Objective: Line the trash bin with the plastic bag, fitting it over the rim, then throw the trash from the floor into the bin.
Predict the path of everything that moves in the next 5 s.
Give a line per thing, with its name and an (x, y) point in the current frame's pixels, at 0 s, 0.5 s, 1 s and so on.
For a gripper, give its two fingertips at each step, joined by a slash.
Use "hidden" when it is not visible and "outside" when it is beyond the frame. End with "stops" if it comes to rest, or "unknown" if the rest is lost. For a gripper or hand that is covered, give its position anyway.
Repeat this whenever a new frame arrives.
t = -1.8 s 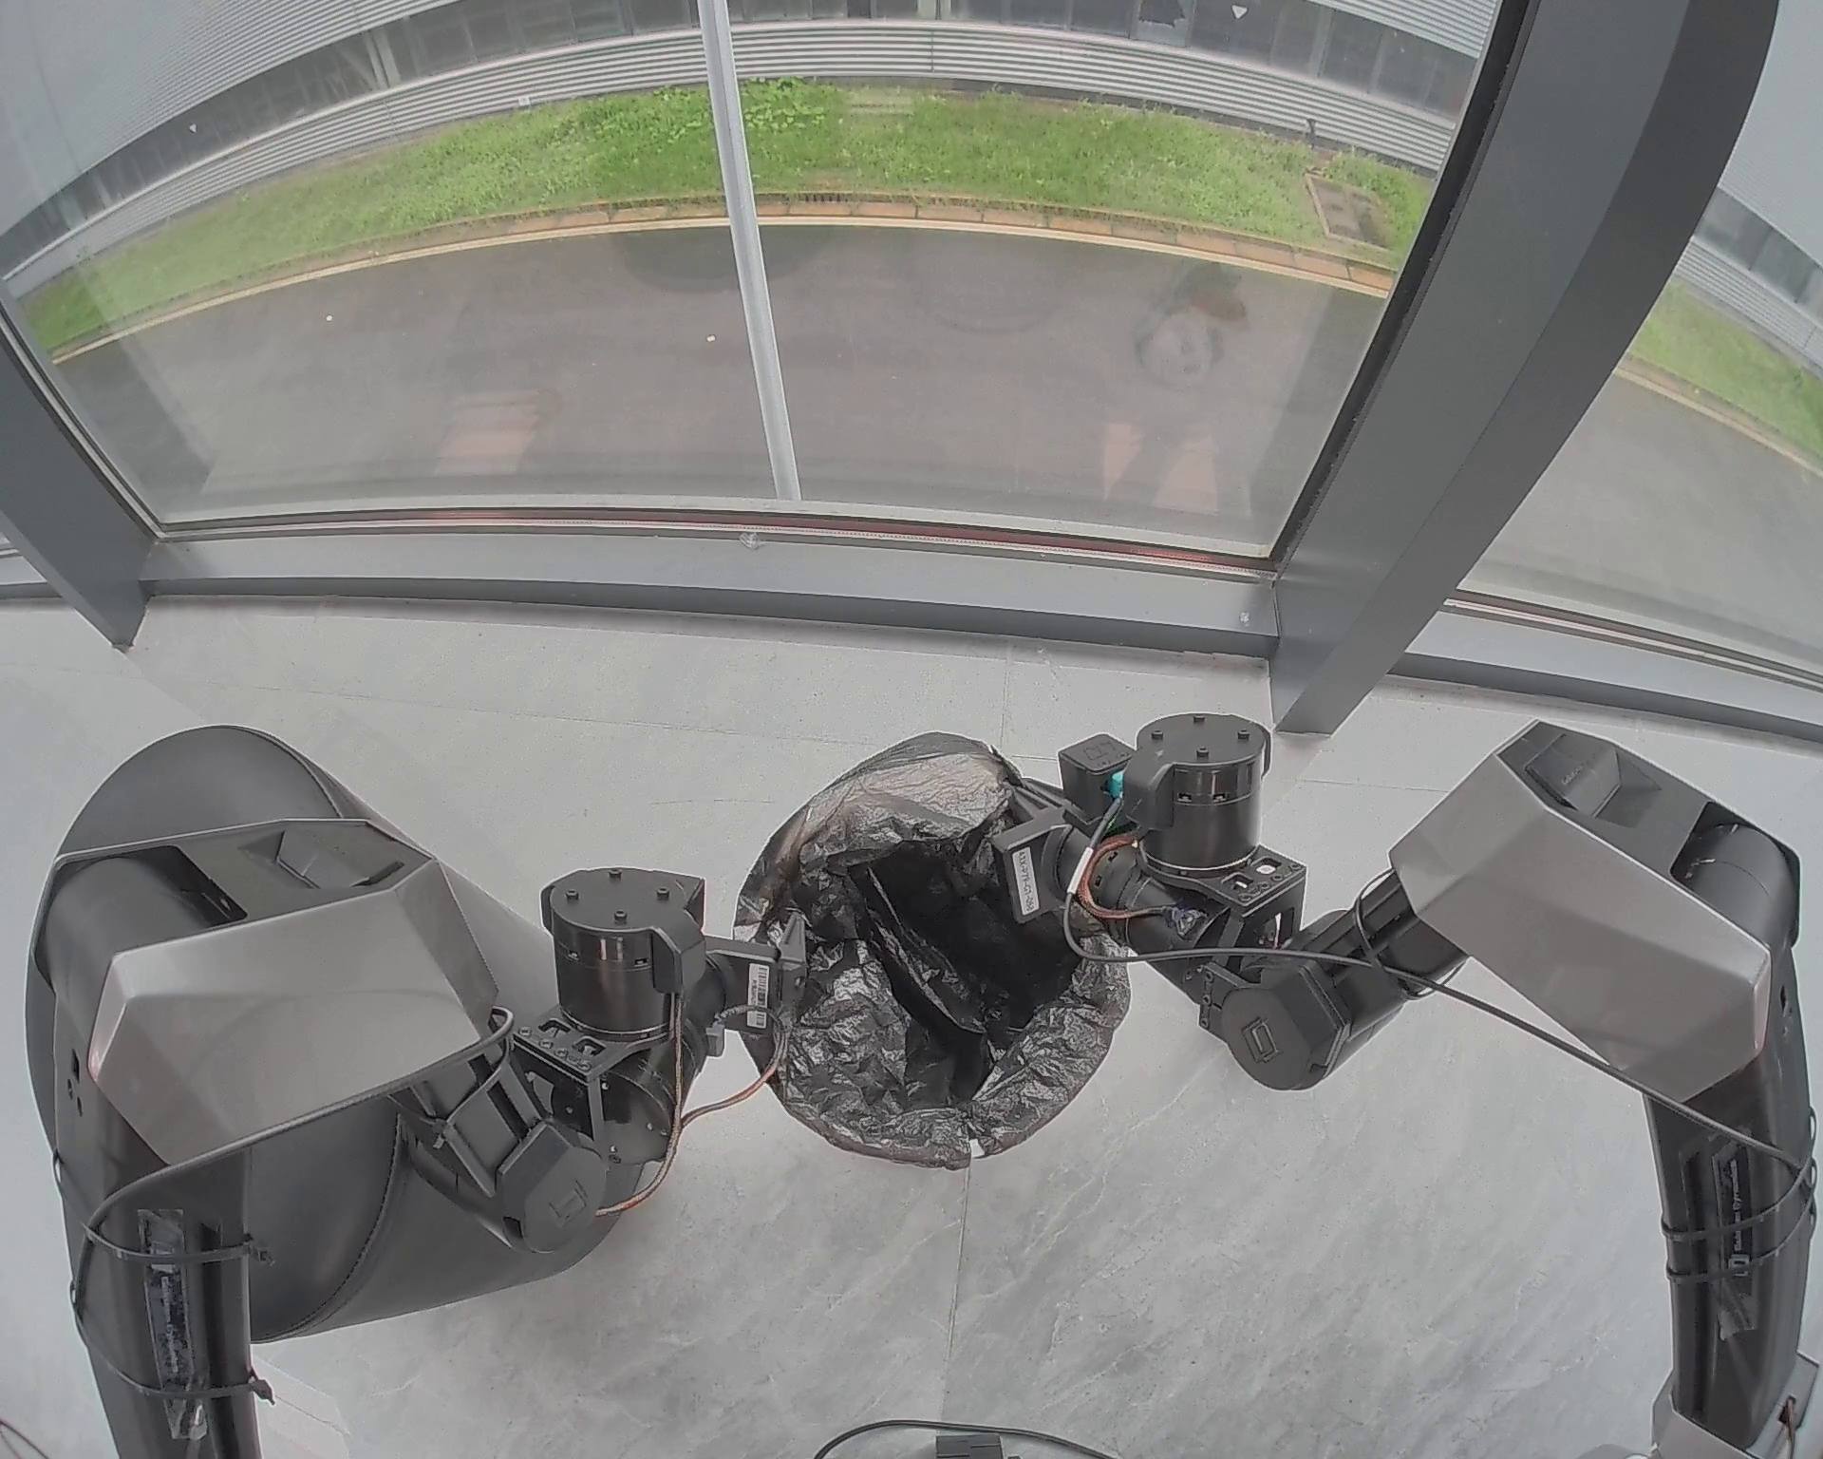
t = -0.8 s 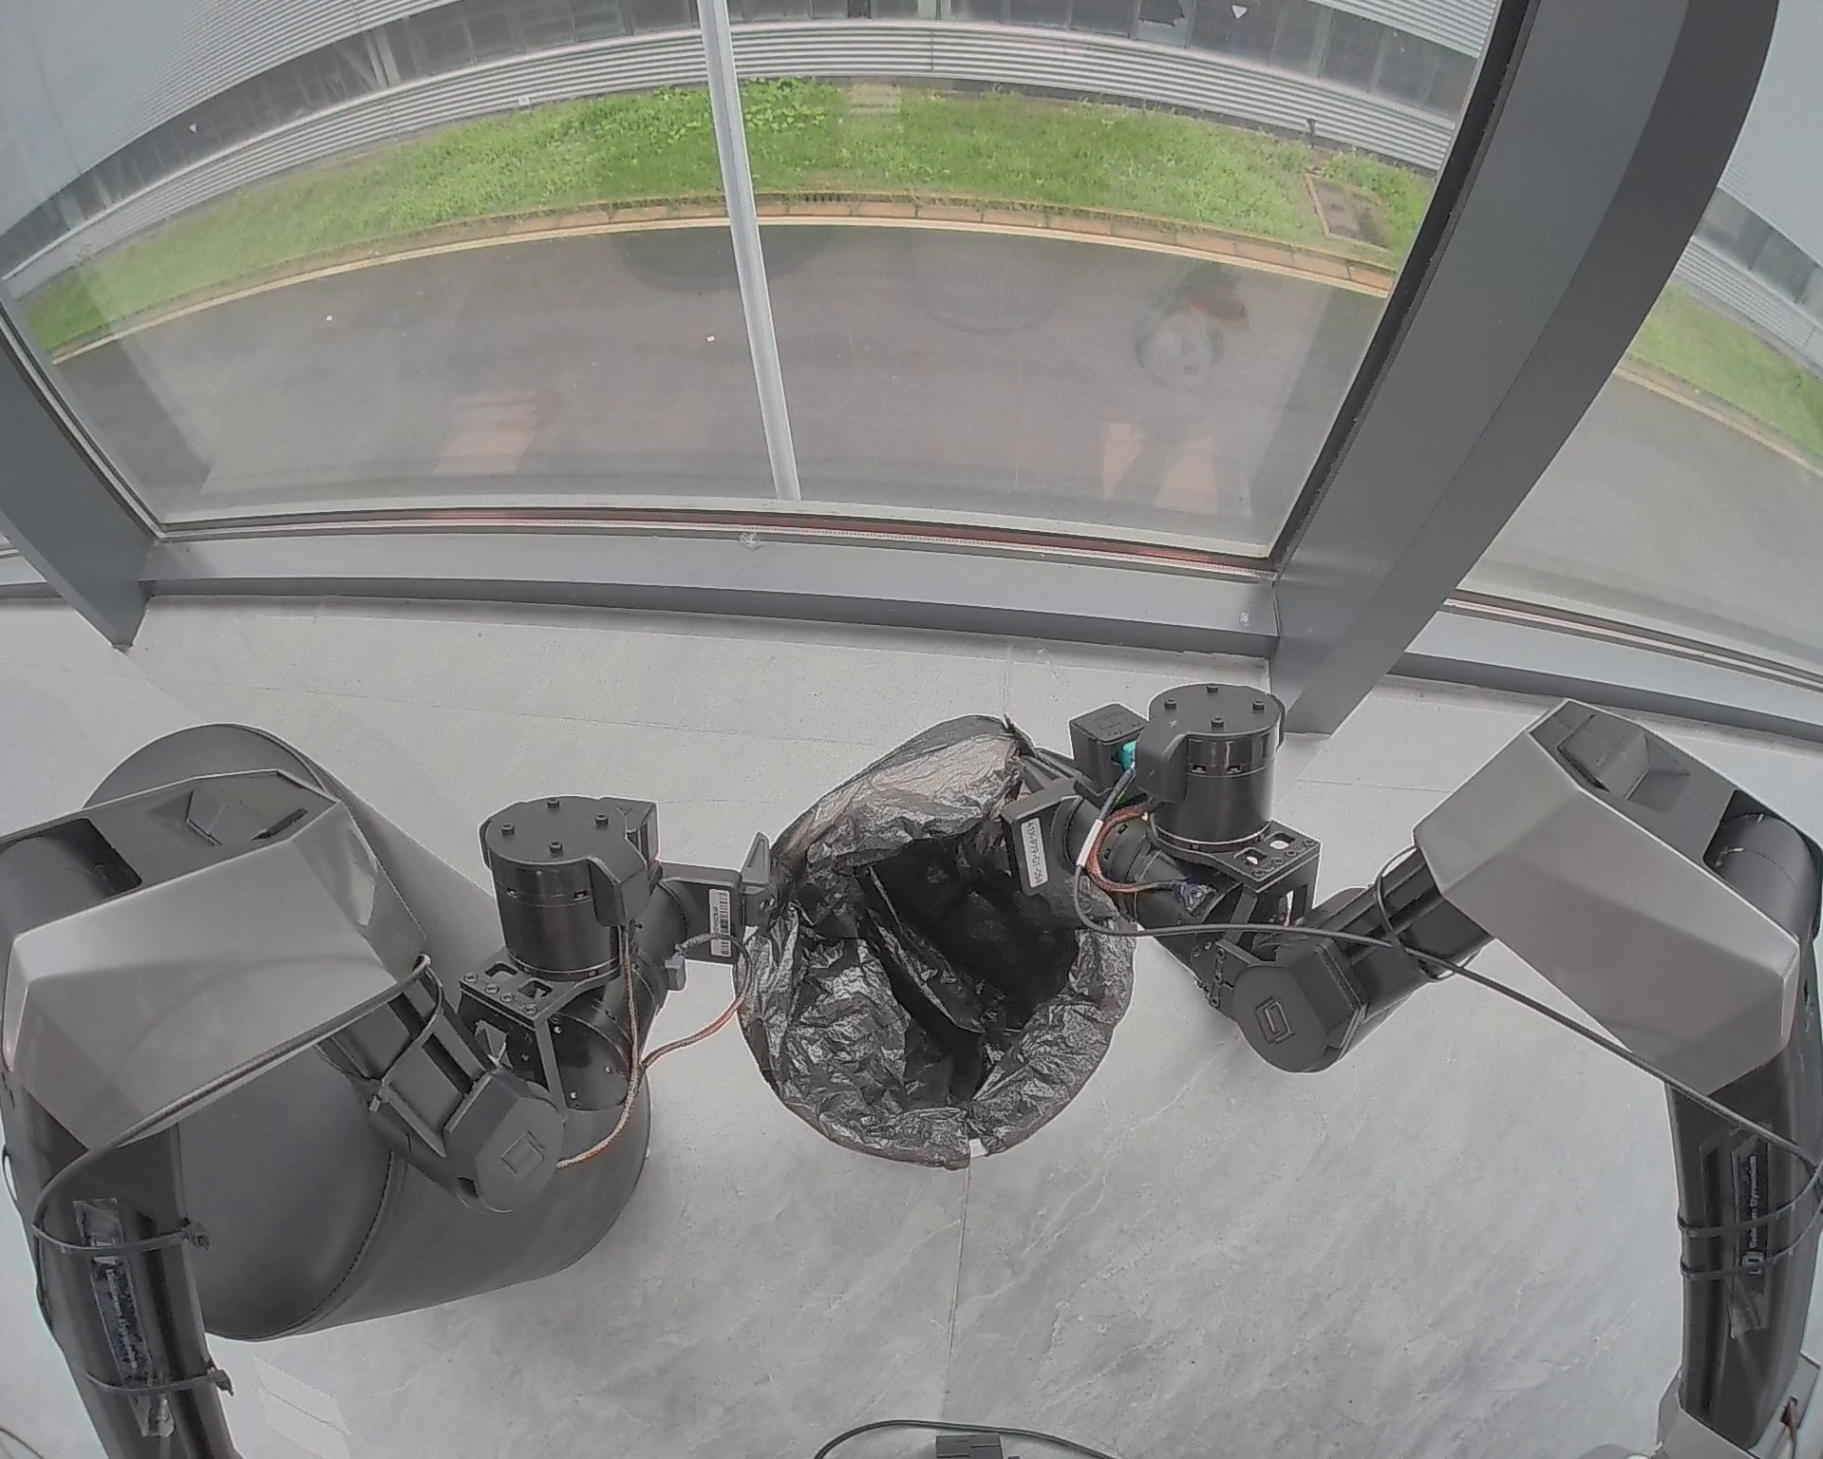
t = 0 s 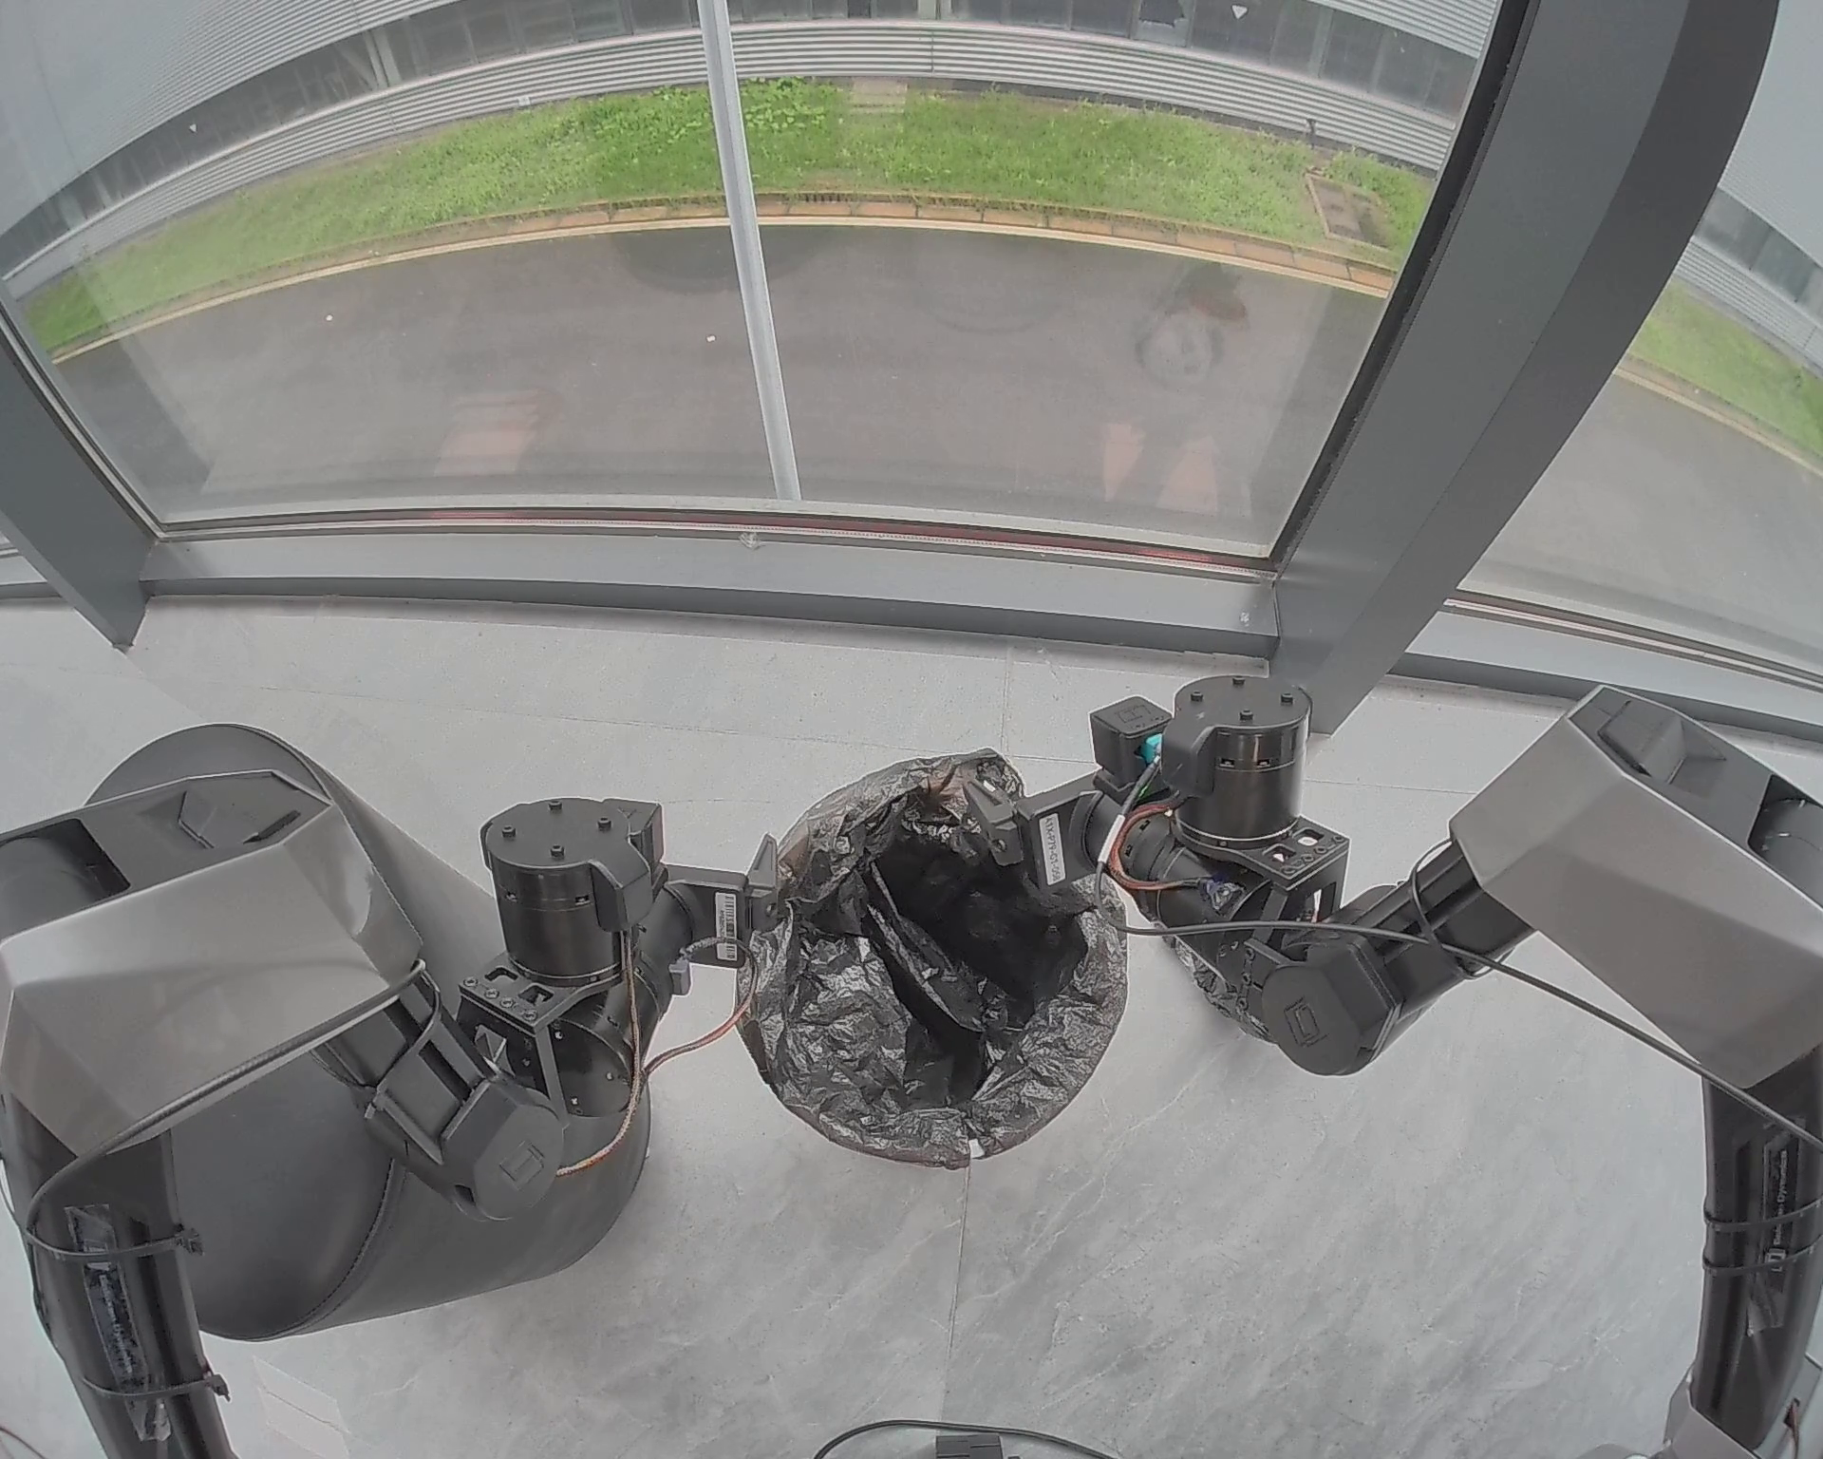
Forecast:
round trash bin: (937, 963) (937, 963) (937, 963) (931, 962) (930, 967) (934, 975) (934, 975) (934, 975) (909, 986) stops
black plastic bin liner: (934, 957) (934, 957) (934, 957) (928, 956) (927, 962) (931, 969) (931, 969) (931, 969) (906, 980) stops
robot's left gripper: (617, 830)/(769, 849) (702, 817)/(854, 856) (716, 809)/(862, 844) (623, 776)/(762, 796) (618, 819)/(754, 832) (624, 849)/(764, 858) (766, 949)/(925, 953) (842, 970)/(988, 975) (838, 1016)/(974, 1025) (904, 1033)/(1050, 1046) (927, 995)/(1099, 1012)
robot's right gripper: (976, 783)/(1112, 731) (995, 741)/(1138, 698) (1002, 743)/(1146, 701) (1003, 749)/(1146, 709) (1002, 764)/(1144, 723) (1005, 785)/(1145, 743) (1012, 813)/(1153, 769) (1014, 815)/(1155, 771) (1020, 828)/(1159, 783) stops

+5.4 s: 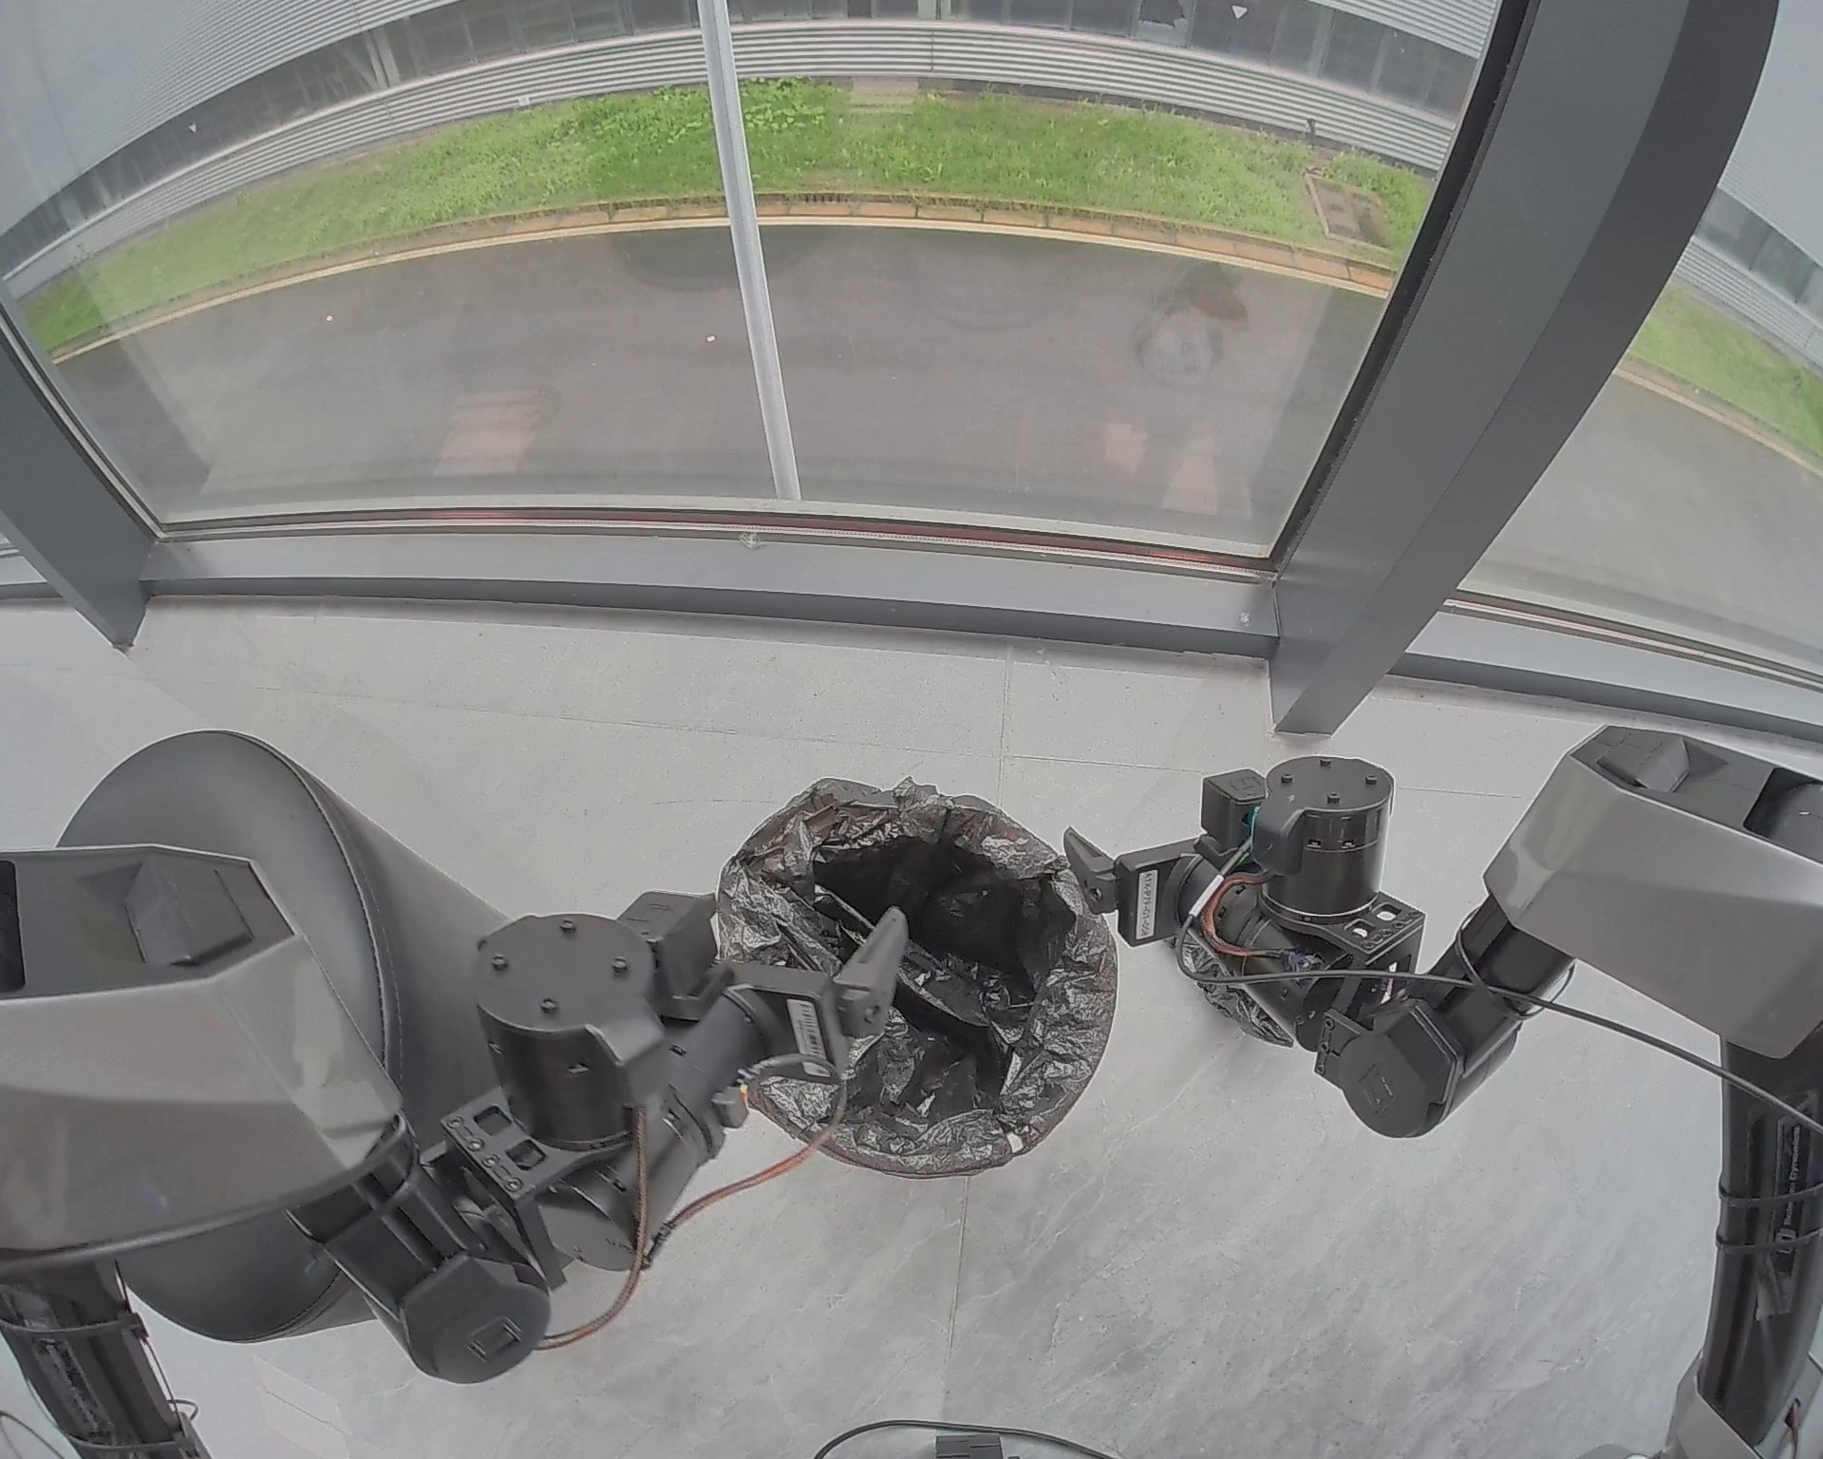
crumpled black plastic: (1228, 969) (1228, 969) (1228, 969) (1228, 969) (1228, 969) (1228, 969) (1232, 968) (1239, 967) (1253, 953) (1263, 900) (1224, 862)
white plastic wrapper: hidden (1216, 886) (1216, 886) (1216, 886) (1216, 886) (1216, 886) (1217, 886) (1218, 886) (1228, 870) (1236, 794) (1186, 728)
robot's left gripper: (726, 910)/(897, 928) (604, 874)/(760, 875) (604, 894)/(753, 897) (614, 917)/(762, 923) (616, 917)/(763, 923) (618, 921)/(765, 927) (621, 922)/(767, 928) (621, 920)/(767, 925) stops
robot's right gripper: (1075, 837)/(1208, 809) (1147, 881)/(1265, 856) (1180, 925)/(1288, 891) (1208, 910)/(1310, 879) (1200, 910)/(1298, 881) (1181, 920)/(1278, 891) (1174, 925)/(1270, 896) (1214, 915)/(1226, 911) (1226, 908)/(1234, 907) (1283, 821)/(1291, 819) (1211, 768)/(1222, 765)

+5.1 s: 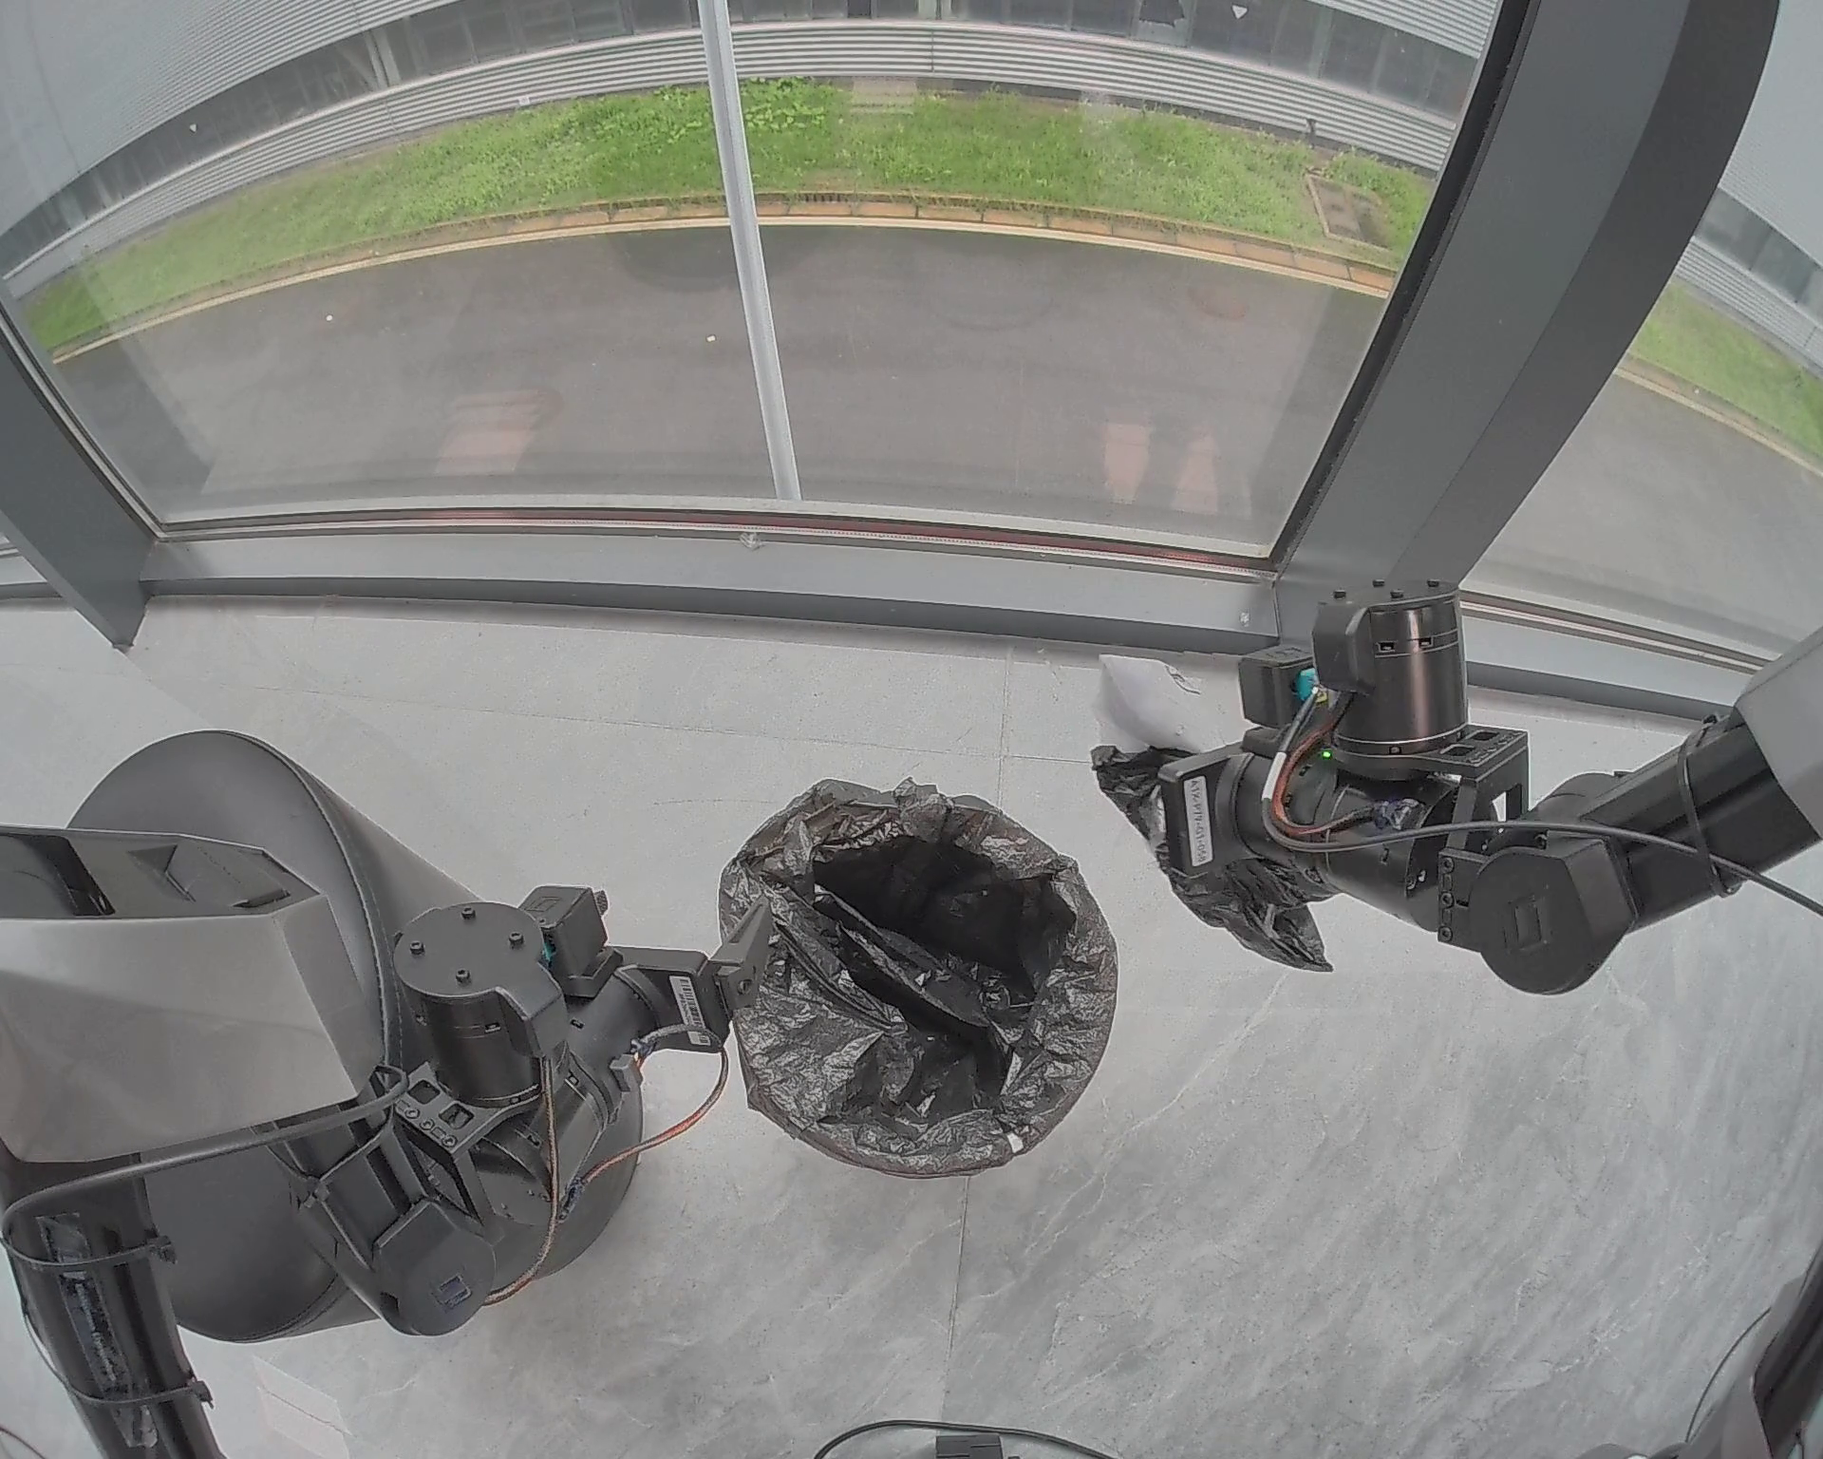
round trash bin: (917, 980) (917, 980) (917, 980) (917, 980) (918, 981) (920, 983) (918, 985) (917, 986) (886, 1012) stops
black plastic bin liner: (917, 975) (917, 975) (917, 975) (917, 975) (918, 975) (920, 978) (918, 979) (917, 980) (886, 1009) stops
crumpled black plastic: (1216, 855) (1028, 906) (926, 929) (889, 984) (902, 998) (913, 1001) (919, 1006) (926, 1012) (897, 1043) stops
white plastic wrapper: (1176, 715) (957, 755) (857, 778) (825, 842) (832, 869) hidden hidden (923, 898) (872, 940) (886, 929) (898, 941)
robot's left gripper: (615, 906)/(765, 913) (612, 898)/(764, 905) (612, 895)/(764, 901) (615, 896)/(767, 903) (616, 896)/(768, 903) (586, 856)/(740, 858) (478, 749)/(653, 772) (316, 817)/(490, 852) (296, 829)/(469, 864) stops
robot's right gripper: (1176, 762)/(1187, 758) (972, 797)/(985, 792) (870, 818)/(882, 813) (845, 889)/(857, 884) (843, 913)/(882, 895) (791, 906)/(939, 845) (836, 908)/(977, 846) (883, 892)/(1015, 827) (819, 940)/(954, 866) (772, 1015)/(906, 943) (808, 1005)/(928, 945)

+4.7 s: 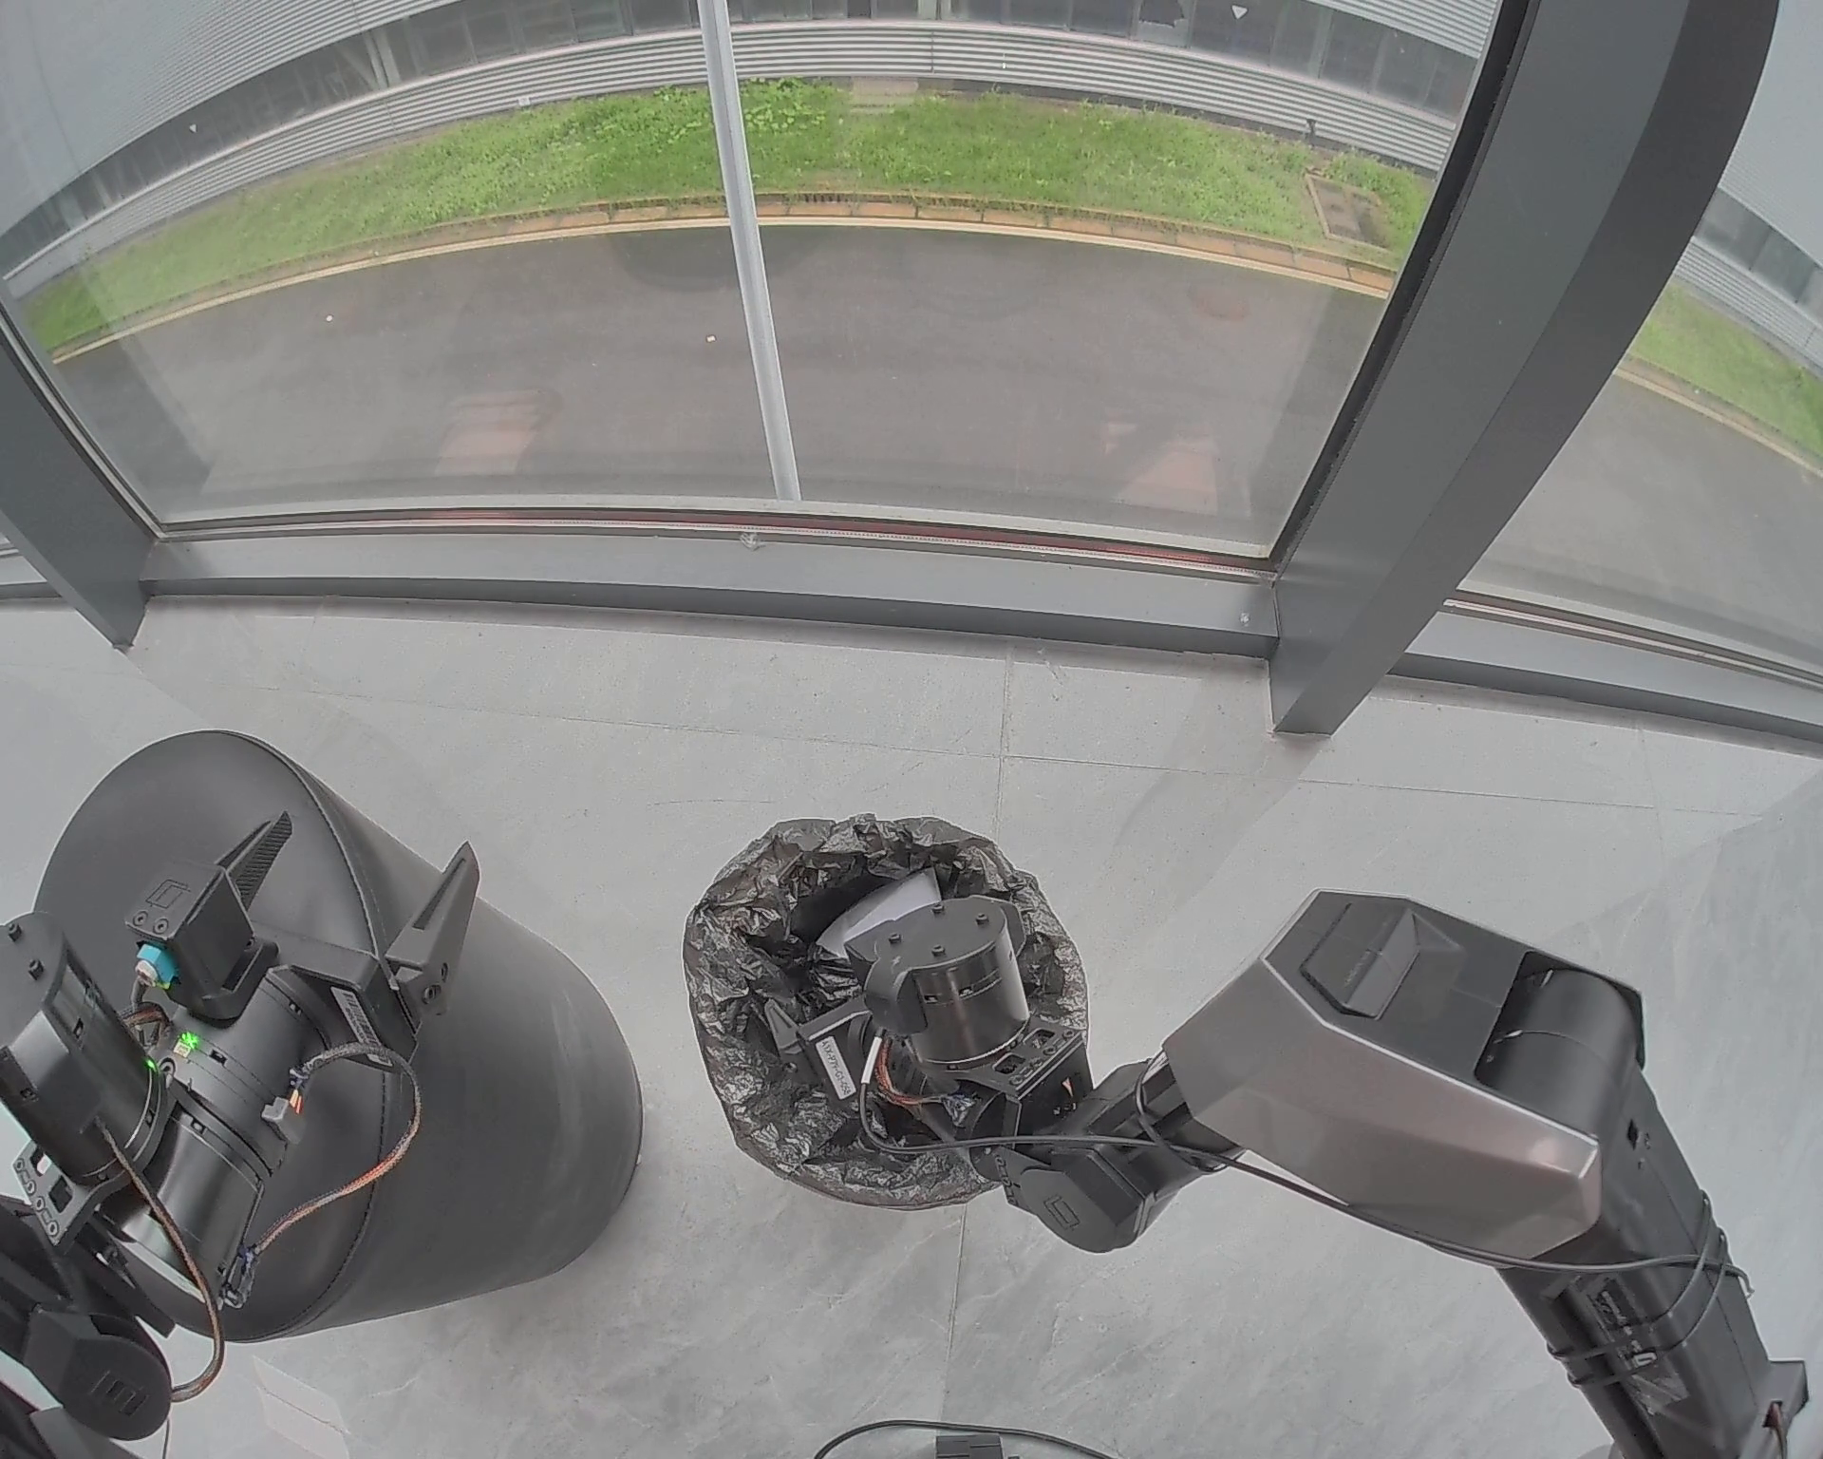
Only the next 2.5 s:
robot's left gripper: (298, 827)/(471, 863) (299, 828)/(473, 864) (296, 821)/(470, 855) (258, 782)/(428, 792) (146, 743)/(301, 721) (59, 789)/(203, 767)
robot's right gripper: (779, 1005)/(908, 938) (813, 1004)/(932, 946) (814, 927)/(948, 865) (963, 861)/(1119, 792) (1459, 615)/(1591, 609) (1793, 800)/outside

